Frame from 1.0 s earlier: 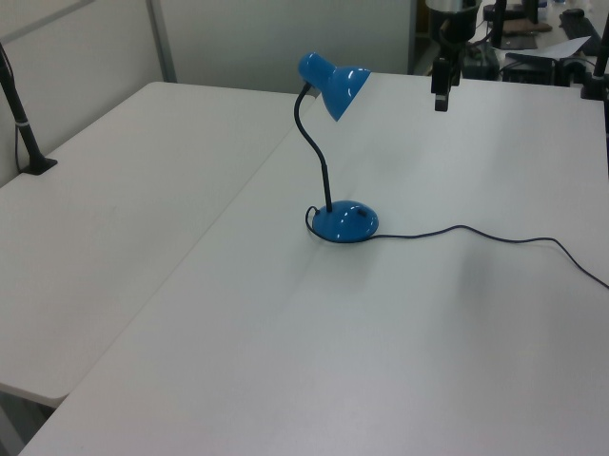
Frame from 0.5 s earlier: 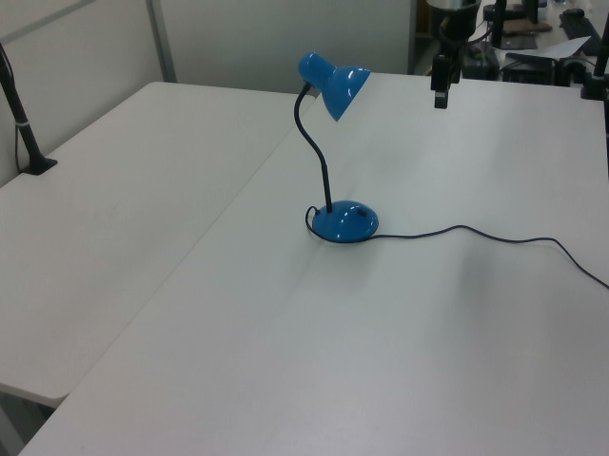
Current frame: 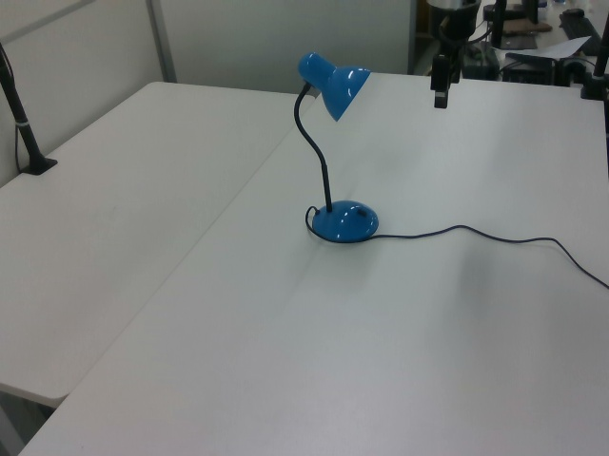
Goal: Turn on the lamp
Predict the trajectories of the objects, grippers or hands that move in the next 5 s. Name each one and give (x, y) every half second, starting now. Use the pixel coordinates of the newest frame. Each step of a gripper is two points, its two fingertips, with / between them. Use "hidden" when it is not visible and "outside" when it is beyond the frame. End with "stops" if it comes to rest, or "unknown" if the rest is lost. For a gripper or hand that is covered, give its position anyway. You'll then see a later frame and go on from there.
gripper: (453, 83)/(442, 106) (454, 83)/(442, 106) (450, 95)/(445, 105) (447, 102)/(447, 102) (438, 114)/(437, 115) (406, 169)/(406, 170) (390, 200)/(390, 200) (371, 211)/(371, 211) (360, 206)/(359, 206) (357, 209)/(357, 210) (357, 211)/(357, 211)

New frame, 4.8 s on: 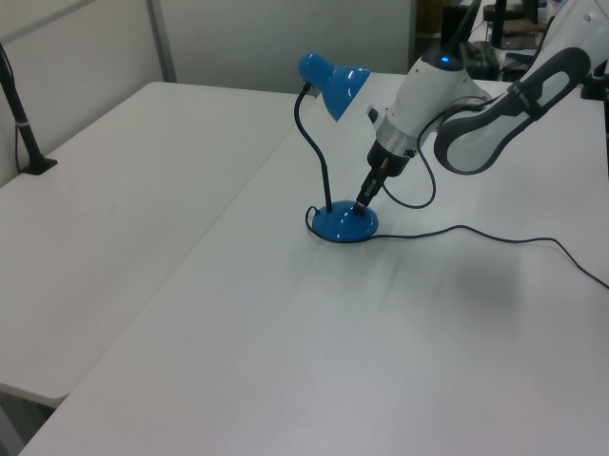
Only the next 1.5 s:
gripper: (358, 210)/(358, 211) (354, 211)/(354, 211) (378, 206)/(378, 206) (433, 151)/(432, 154)

